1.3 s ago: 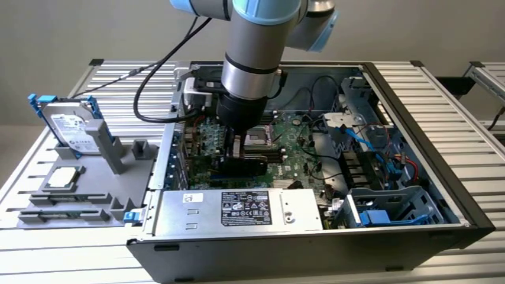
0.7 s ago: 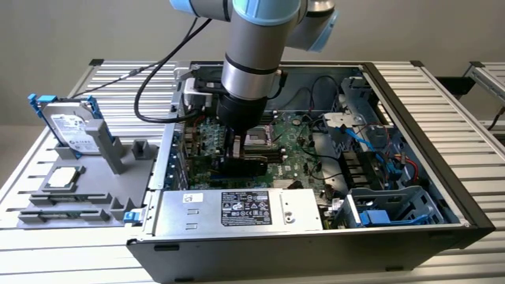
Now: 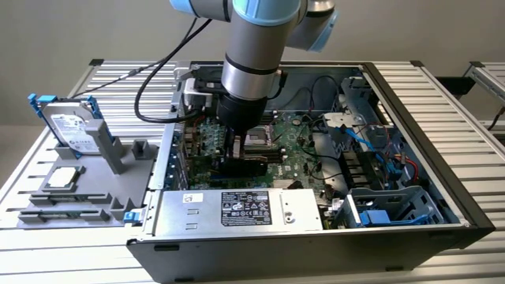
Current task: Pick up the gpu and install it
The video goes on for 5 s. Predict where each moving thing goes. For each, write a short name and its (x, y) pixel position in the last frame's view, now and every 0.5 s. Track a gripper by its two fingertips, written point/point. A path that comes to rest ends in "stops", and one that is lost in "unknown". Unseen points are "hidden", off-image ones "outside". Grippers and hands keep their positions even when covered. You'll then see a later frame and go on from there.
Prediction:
gripper: (227, 163)/(227, 170) (227, 163)/(227, 170) (227, 163)/(227, 170) (227, 158)/(227, 174) (227, 153)/(228, 176) (227, 147)/(227, 176) (226, 143)/(227, 172) (226, 138)/(226, 167) (225, 132)/(226, 161) (225, 125)/(225, 155) (225, 119)/(225, 149)

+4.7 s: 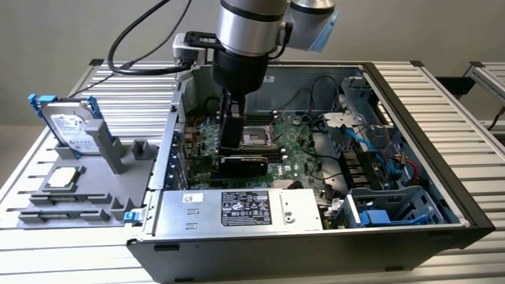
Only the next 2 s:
gripper: (225, 123)/(225, 152) (224, 117)/(225, 146) (224, 117)/(224, 138) (223, 119)/(223, 132) (223, 121)/(223, 126)

